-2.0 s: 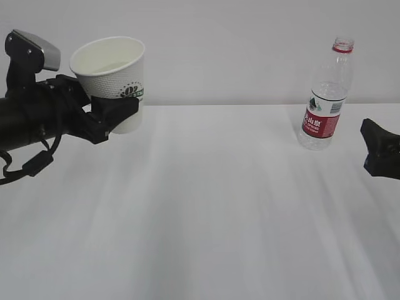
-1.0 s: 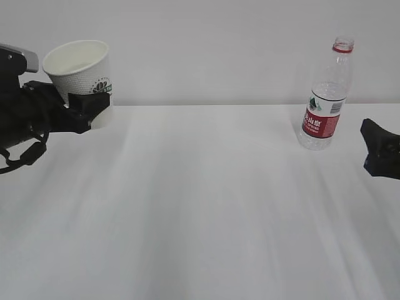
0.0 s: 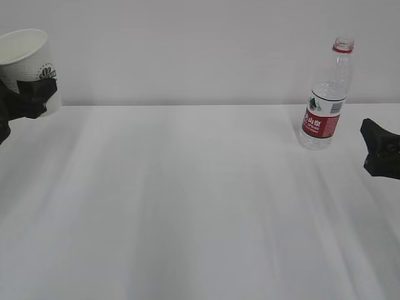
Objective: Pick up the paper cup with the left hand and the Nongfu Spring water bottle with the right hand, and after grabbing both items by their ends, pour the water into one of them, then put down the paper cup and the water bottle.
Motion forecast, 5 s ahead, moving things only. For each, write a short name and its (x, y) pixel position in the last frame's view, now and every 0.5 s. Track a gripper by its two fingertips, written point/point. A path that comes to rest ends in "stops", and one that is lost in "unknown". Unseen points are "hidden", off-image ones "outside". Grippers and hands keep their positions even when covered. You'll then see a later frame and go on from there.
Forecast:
white paper cup with green logo: (29, 72) (19, 73) (20, 90) (24, 98) (30, 94) (37, 105) (43, 116) (44, 116) (46, 122) stops
robot's left gripper: (25, 79)/(51, 82) (12, 79)/(39, 80) (22, 100)/(47, 99) (24, 114)/(48, 111) (31, 102)/(54, 100) (37, 115)/(60, 113) (40, 123)/(62, 121) (41, 123)/(69, 122) (44, 129)/(72, 129) (43, 133)/(72, 134) (37, 140)/(68, 143)

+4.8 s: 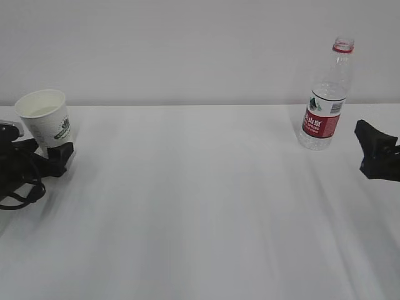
robot's left gripper: (42, 143)/(72, 146) (24, 137)/(57, 139) (3, 123)/(39, 126) outside/(14, 83) outside outside outside outside outside stops
robot's right gripper: (360, 132)/(399, 124) (359, 132)/(399, 124) (359, 140)/(399, 132) (393, 106)/outside outside outside outside outside outside stops

